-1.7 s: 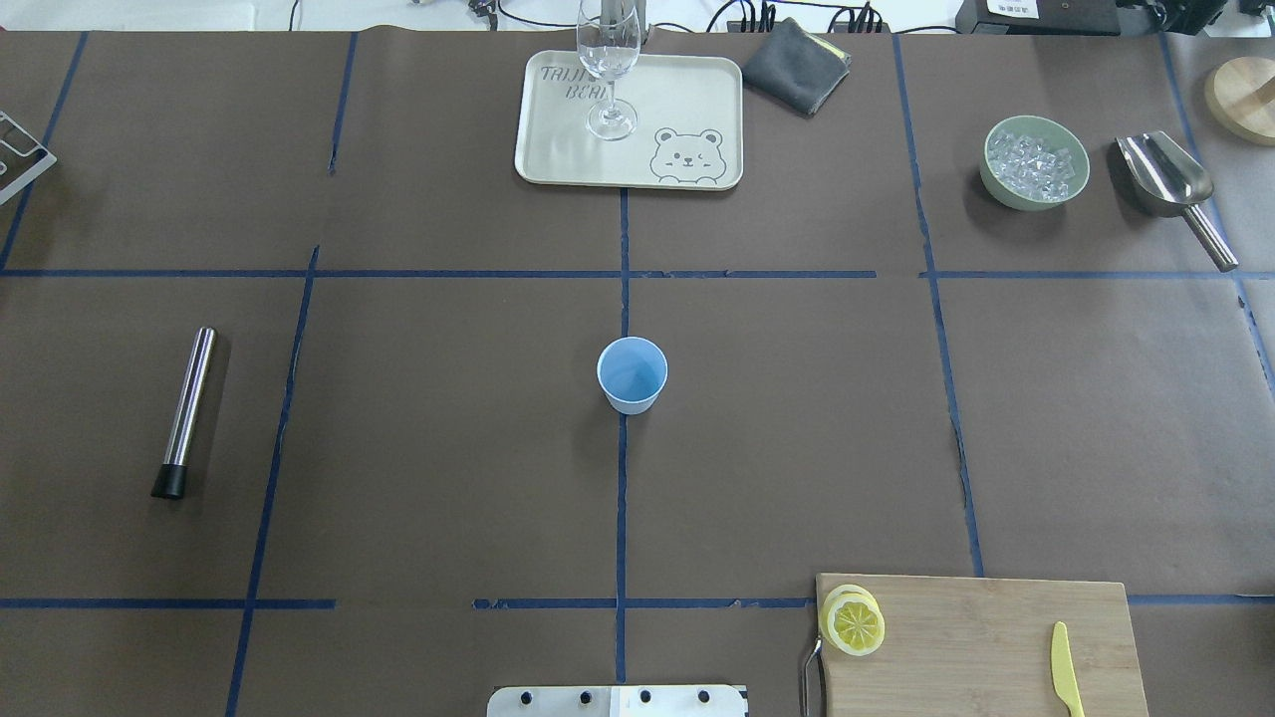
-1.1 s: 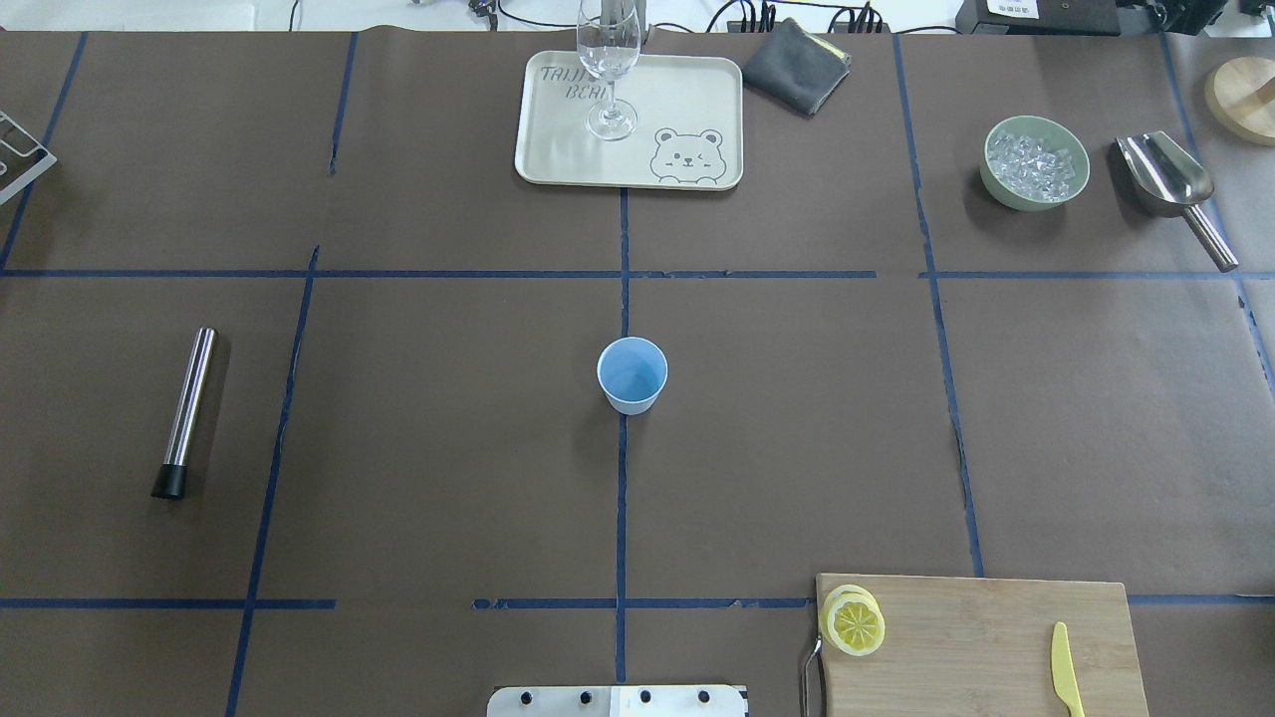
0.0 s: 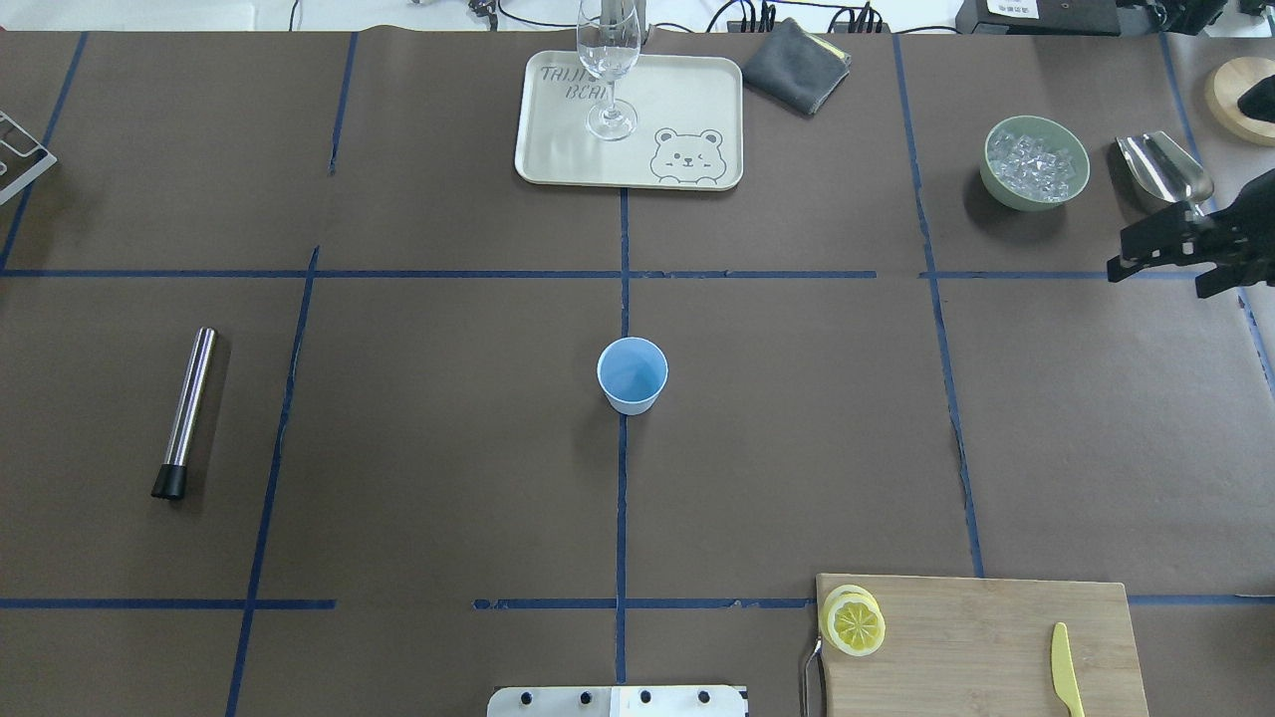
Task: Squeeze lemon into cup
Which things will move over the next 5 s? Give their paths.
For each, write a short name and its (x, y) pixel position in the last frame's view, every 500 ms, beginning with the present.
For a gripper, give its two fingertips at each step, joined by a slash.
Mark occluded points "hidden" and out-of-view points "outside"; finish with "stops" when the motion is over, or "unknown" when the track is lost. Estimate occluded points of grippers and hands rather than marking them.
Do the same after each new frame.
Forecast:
robot's left gripper: outside outside/(31, 193) (48, 217)/(121, 221) (119, 242)/(191, 243) (135, 245)/(207, 245) stops
robot's right gripper: (1111, 274)/(1192, 288) (974, 373)/(1054, 390) (876, 490)/(957, 505) (832, 579)/(912, 588) (805, 624)/(884, 629) (807, 629)/(885, 634) (809, 623)/(888, 628) (816, 619)/(893, 624) (818, 619)/(888, 624) (822, 617)/(883, 622) (830, 612)/(883, 616)

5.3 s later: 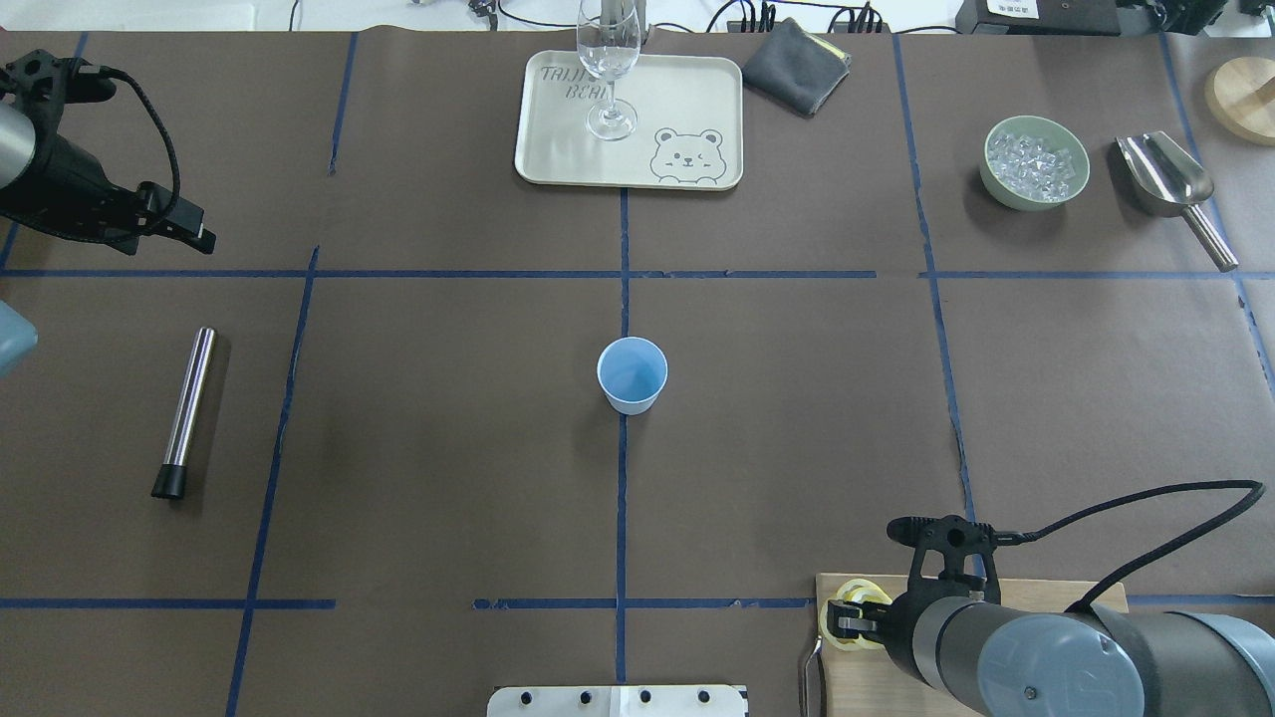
lemon slice: (857, 625) (857, 625) (858, 621) (866, 584) (866, 558) (732, 450) (667, 390) (633, 356) (631, 363) (630, 373) (630, 376)
robot's left gripper: (137, 245)/(208, 245) (137, 245)/(208, 245) (137, 245)/(209, 245) (137, 245)/(208, 245) (138, 245)/(209, 245) (138, 246)/(209, 246) (138, 246)/(209, 246) (139, 246)/(209, 246) (138, 247)/(209, 247) (138, 248)/(209, 247) (168, 290)/(236, 294)
robot's right gripper: (840, 610)/(891, 614) (846, 610)/(893, 613) (843, 608)/(893, 612) (844, 581)/(894, 588) (822, 518)/(871, 530) (704, 432)/(755, 446) (624, 359)/(671, 373) (605, 339)/(650, 352) (608, 342)/(656, 356) (594, 338)/(673, 360) (647, 316)/(730, 333)

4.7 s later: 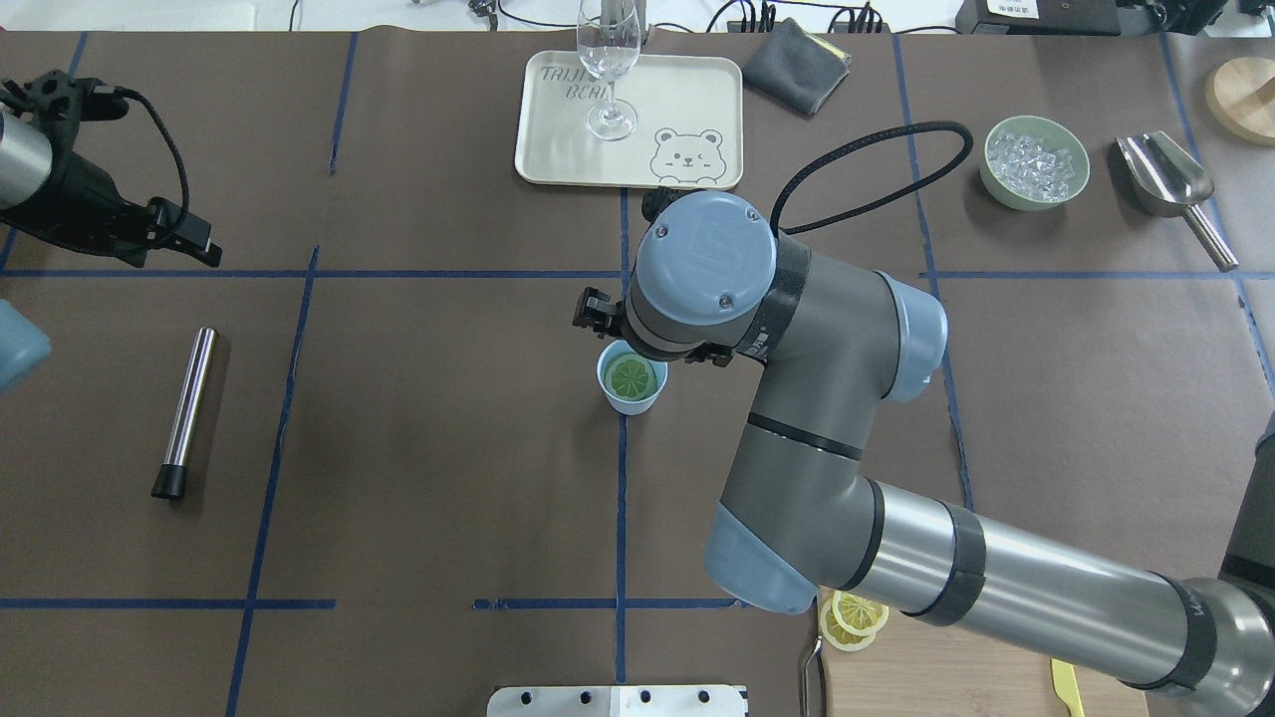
steel muddler with black tip: (185, 414) (185, 414) (185, 414) (185, 414) (185, 414) (185, 414) (182, 413) (176, 399) (168, 320) (193, 192) (270, 110)
robot's left gripper: (145, 257)/(215, 258) (164, 306)/(233, 310) (156, 343)/(224, 348) (170, 370)/(238, 376) (167, 376)/(236, 378) (155, 378)/(224, 381) (172, 380)/(215, 382) (182, 377)/(204, 378) (165, 284)/(189, 287) (180, 140)/(208, 145) (264, 38)/(292, 44)
robot's right gripper: (603, 334)/(683, 356) (694, 295)/(777, 309) (816, 229)/(901, 237) (900, 203)/(985, 207) (911, 198)/(997, 202) (911, 197)/(997, 201) (913, 195)/(999, 200) (920, 190)/(1006, 195) (968, 196)/(1053, 199) (1102, 222)/(1186, 218) (1215, 251)/outside

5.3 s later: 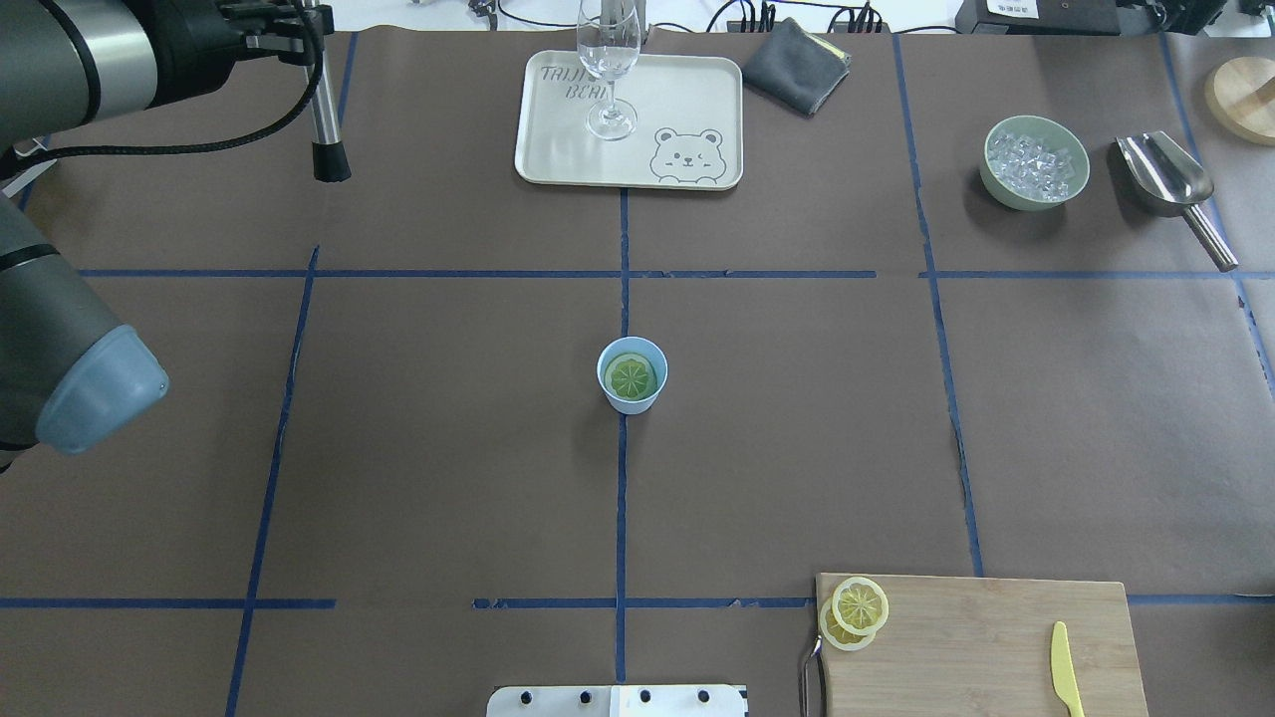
steel muddler with black tip: (321, 72) (384, 81) (431, 90) (489, 168) (537, 281) (586, 302) (598, 309) (605, 315) (618, 317) (625, 319) (632, 322)
robot's left gripper: (293, 9)/(321, 16) outside/(379, 2) (422, 27)/(448, 35) (462, 116)/(490, 122) (520, 248)/(549, 256) (586, 271)/(615, 282) (586, 277)/(615, 287) (590, 280)/(618, 288) (604, 283)/(632, 291) (624, 288)/(651, 297) (624, 292)/(650, 301)

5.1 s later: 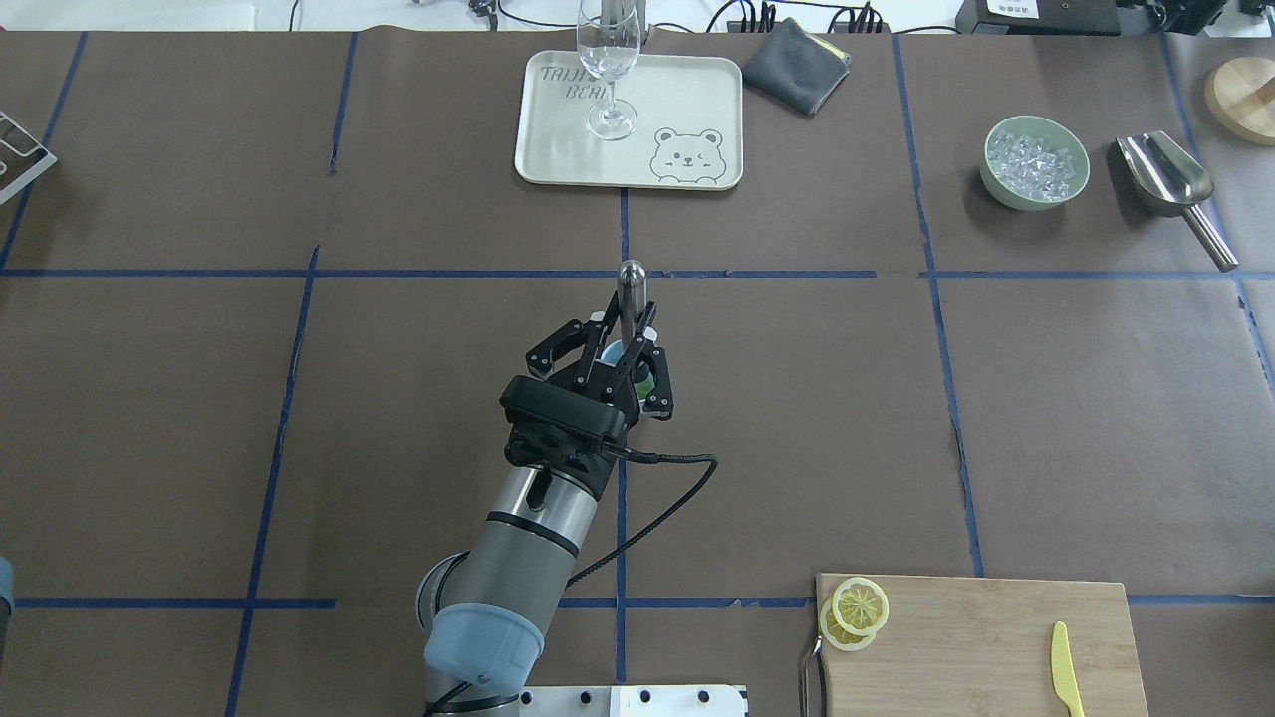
steel muddler with black tip: (634, 323) (631, 330) (632, 336) (646, 331) (658, 306) (594, 260) (529, 213) (429, 226) (386, 262) (373, 303) (340, 352)
robot's left gripper: (623, 293)/(650, 302) (619, 300)/(645, 309) (616, 309)/(641, 317) (639, 304)/(665, 314) (651, 268)/(679, 280) (629, 190)/(659, 207) (540, 162)/(569, 184) (413, 191)/(442, 213) (361, 225)/(388, 246) (384, 264)/(411, 287) (390, 335)/(414, 351)

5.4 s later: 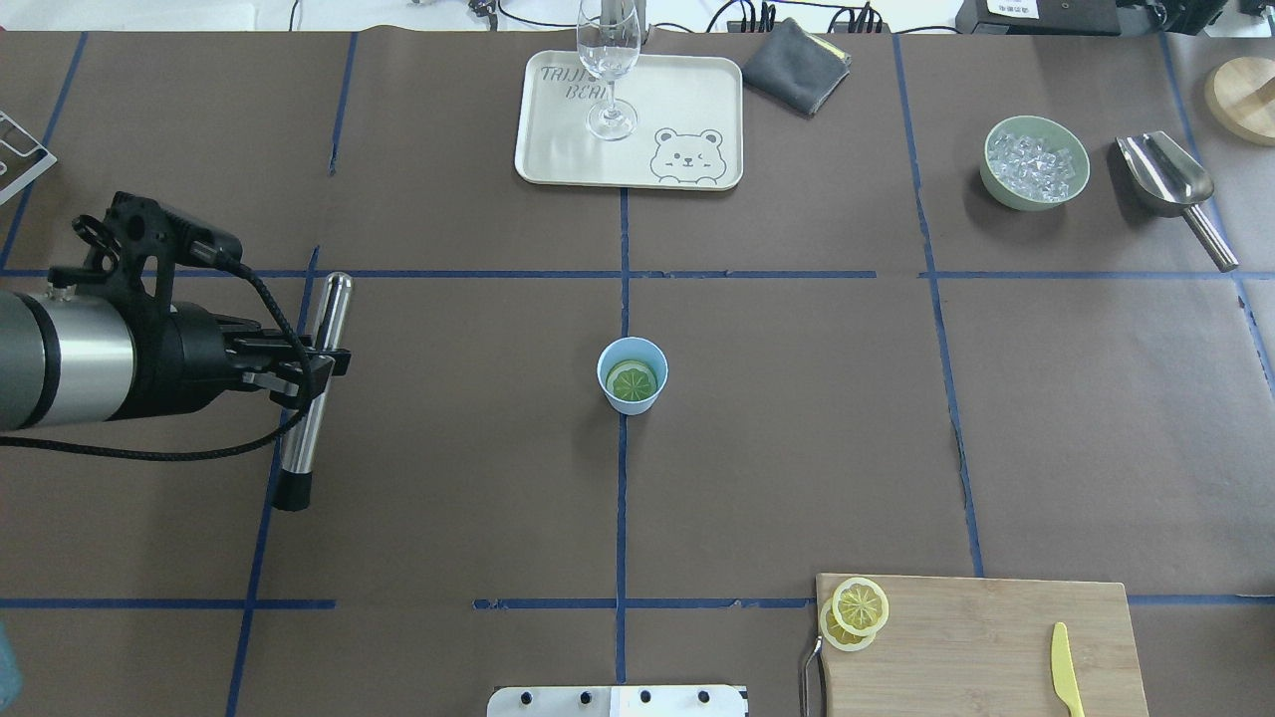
steel muddler with black tip: (313, 392) (276, 390) (240, 388) (210, 383) (195, 376) stops
robot's left gripper: (325, 348)/(348, 360) (251, 324)/(275, 331) (217, 349)/(241, 352) (221, 346)/(245, 349) (190, 337)/(214, 340) (177, 337)/(201, 339) (177, 339)/(201, 341) (153, 336)/(217, 342) (131, 297)/(212, 305) (31, 211)/(123, 227) outside

